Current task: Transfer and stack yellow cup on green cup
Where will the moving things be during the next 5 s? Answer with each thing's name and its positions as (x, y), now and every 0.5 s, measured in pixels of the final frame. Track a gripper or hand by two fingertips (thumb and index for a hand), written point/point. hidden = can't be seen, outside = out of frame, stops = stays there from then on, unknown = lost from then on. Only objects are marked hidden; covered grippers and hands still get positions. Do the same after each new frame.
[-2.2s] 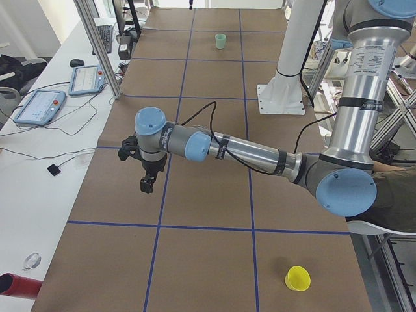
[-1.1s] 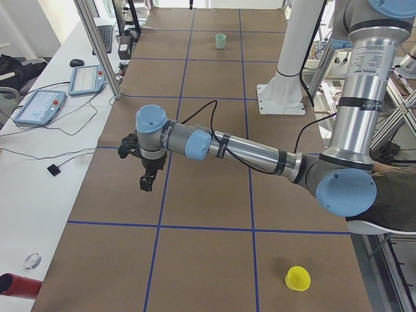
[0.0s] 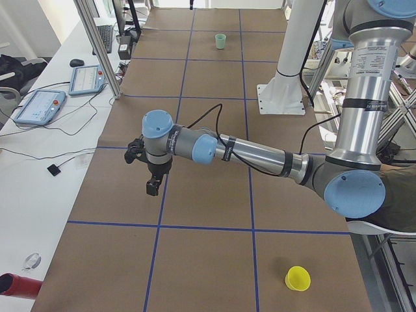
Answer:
robot's left gripper: (156, 194)/(166, 174) (160, 197)/(170, 177) (169, 193)/(173, 174) (186, 194)/(181, 177) (210, 200)/(197, 189) (230, 216)/(211, 211) (256, 225)/(234, 227) (272, 244)/(250, 251) (282, 251)/(262, 260) (290, 257)/(271, 268) (294, 267)/(275, 278)
robot's right gripper: (191, 11)/(192, 6) (191, 12)/(192, 7) (191, 11)/(192, 6) (192, 12)/(192, 7) (192, 14)/(192, 9) (192, 16)/(192, 11) (194, 21)/(193, 16) (194, 24)/(193, 19) stops

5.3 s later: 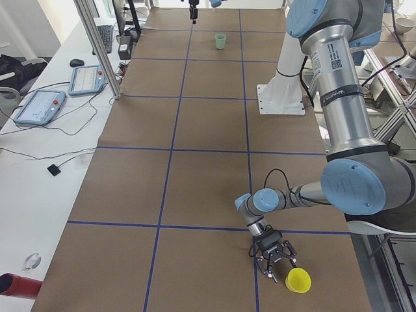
yellow cup: (298, 280) (298, 281) (298, 281) (299, 282) (299, 282) (299, 282) hidden hidden hidden (203, 287) (183, 255)
robot's left gripper: (296, 271)/(277, 282) (299, 272)/(281, 284) (303, 274)/(286, 287) (306, 276)/(289, 290) (308, 281)/(290, 294) (307, 285)/(294, 295) (314, 300)/(299, 310) outside outside outside (182, 277)/(169, 265)

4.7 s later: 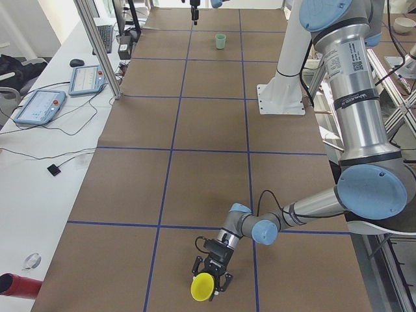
yellow cup: (203, 287) (165, 225) (132, 166) (146, 129) (160, 92) (175, 69) (185, 55) (188, 50) (188, 48) (185, 52) (182, 55)
hand on the left: outside outside (342, 145)/(337, 146) (342, 143)/(337, 143) (341, 142)/(337, 141) (342, 140)/(338, 138) (343, 139)/(338, 138) (341, 140)/(336, 139) (341, 144)/(336, 143) (344, 150)/(339, 151) (346, 156)/(341, 158)
hand on the right: outside outside outside outside (359, 160)/(363, 157) (361, 160)/(366, 157) (363, 160)/(368, 156) (362, 160)/(367, 156) (358, 159)/(363, 155) (352, 159)/(356, 155) (346, 158)/(349, 155)
robot's left gripper: (207, 299)/(192, 289) (158, 245)/(148, 233) (130, 178)/(126, 166) (134, 129)/(134, 120) (155, 94)/(159, 87) (172, 75)/(178, 68) (185, 61)/(192, 55) (186, 51)/(194, 50) (181, 50)/(188, 48) (175, 53)/(183, 50) (175, 60)/(184, 58)
robot's right gripper: (195, 26)/(193, 22) (196, 28)/(194, 23) (193, 27)/(192, 23) (192, 27)/(192, 23) (192, 27)/(191, 23) (190, 26)/(190, 22) (187, 25)/(187, 21) (184, 26)/(185, 22) (180, 35)/(182, 32) (180, 41)/(182, 39) (184, 42)/(185, 40)

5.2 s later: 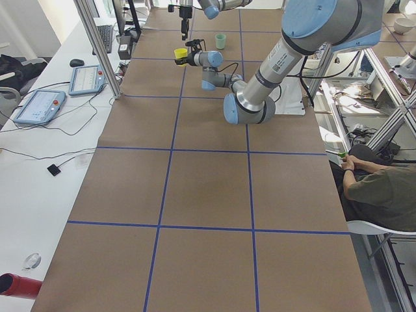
yellow cup: (181, 57) (183, 55) (184, 54) (184, 53) (184, 53) (184, 52) (183, 49) (184, 40) (186, 30) (194, 28) (202, 25)
robot's left gripper: (176, 61)/(184, 58) (177, 60)/(186, 57) (178, 59)/(186, 56) (178, 57)/(186, 54) (178, 57)/(186, 54) (178, 57)/(187, 54) (179, 56)/(190, 53) (178, 56)/(189, 52) (176, 56)/(187, 52) (161, 68)/(171, 64) (140, 105)/(148, 95)
robot's right gripper: (184, 42)/(186, 40) (183, 44)/(185, 42) (181, 48)/(184, 45) (182, 50)/(185, 48) (183, 50)/(185, 49) (184, 50)/(184, 50) (183, 48)/(183, 48) (184, 40)/(185, 40) (186, 27)/(187, 27) (193, 21)/(193, 21) (200, 20)/(200, 20)

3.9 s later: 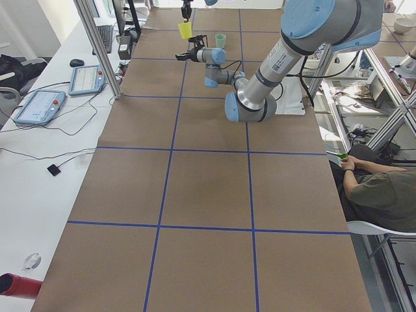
yellow cup: (185, 31) (193, 28) (201, 25) (209, 23) (215, 25) (217, 27) (217, 28) (218, 29) (218, 30) (219, 33) (220, 37)
robot's left gripper: (176, 56)/(187, 52) (164, 64)/(174, 60) (142, 101)/(150, 92) (132, 127)/(138, 116) (141, 136)/(146, 123) (146, 136)/(151, 122) (147, 135)/(152, 121) (148, 132)/(153, 118) (151, 129)/(155, 115) (152, 128)/(157, 114) (163, 139)/(169, 124)
robot's right gripper: (186, 29)/(186, 29) (192, 21)/(193, 21) (198, 20)/(198, 20) (210, 19)/(210, 19) (215, 21)/(215, 21) (217, 24)/(217, 23) (217, 25)/(217, 25) (217, 26)/(217, 26) (218, 27)/(218, 27) (218, 28)/(218, 27) (212, 29)/(212, 23)

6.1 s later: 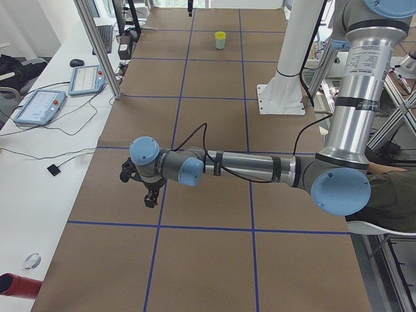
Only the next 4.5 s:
robot's left gripper: (155, 203)/(163, 182) (161, 210)/(169, 188) (159, 223)/(166, 201) (163, 218)/(169, 196) (164, 214)/(170, 192) (166, 217)/(171, 195) (165, 216)/(171, 194) (164, 214)/(170, 192) (160, 219)/(167, 197) (161, 220)/(168, 198)

